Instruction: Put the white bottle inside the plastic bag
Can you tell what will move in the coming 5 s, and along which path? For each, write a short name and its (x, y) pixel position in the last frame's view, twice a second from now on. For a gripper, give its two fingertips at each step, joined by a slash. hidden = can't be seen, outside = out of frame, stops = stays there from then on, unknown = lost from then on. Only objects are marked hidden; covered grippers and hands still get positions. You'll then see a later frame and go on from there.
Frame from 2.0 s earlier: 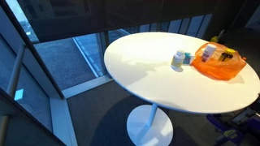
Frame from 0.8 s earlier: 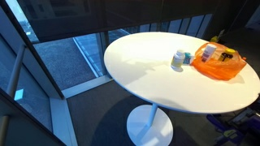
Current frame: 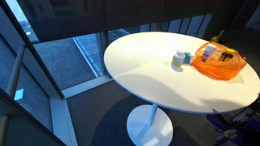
white bottle with yellow label: (178, 60) (178, 60) (178, 60) (178, 60) (178, 60) (177, 60) (177, 59) (178, 54) (182, 41) (194, 37) (209, 43)
gripper: outside (209, 6)/(191, 9) (200, 13)/(183, 15) (200, 16)/(183, 19) (193, 32)/(178, 34) (189, 43)/(175, 47) (185, 50)/(175, 54) (182, 48)/(176, 50) (186, 33)/(179, 34) (202, 28)/(195, 30) (218, 35)/(210, 36)

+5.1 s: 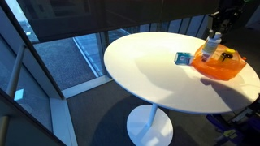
white bottle with yellow label: (211, 44) (222, 53) (227, 53) (224, 56) (220, 60) (220, 61) (220, 61) (219, 61) (219, 61) (217, 62) (215, 62)
gripper: (220, 36)/(212, 38) (229, 45)/(222, 47) (235, 45)/(227, 47) (231, 48)/(224, 50) (230, 51)/(220, 53) (233, 51)/(219, 56) (233, 53)/(220, 58) (227, 54)/(214, 58) (228, 56)/(215, 60) (228, 61)/(216, 65) (222, 64)/(217, 66)

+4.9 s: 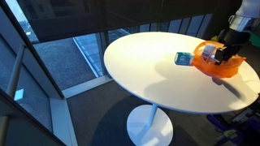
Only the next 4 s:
gripper: (223, 63)/(216, 66) (218, 64)/(218, 64) (218, 61)/(218, 61) (222, 61)/(222, 61) (220, 56)/(220, 56) (229, 55)/(224, 58) (236, 41)/(222, 46) (246, 30)/(228, 36) (253, 12)/(236, 16)

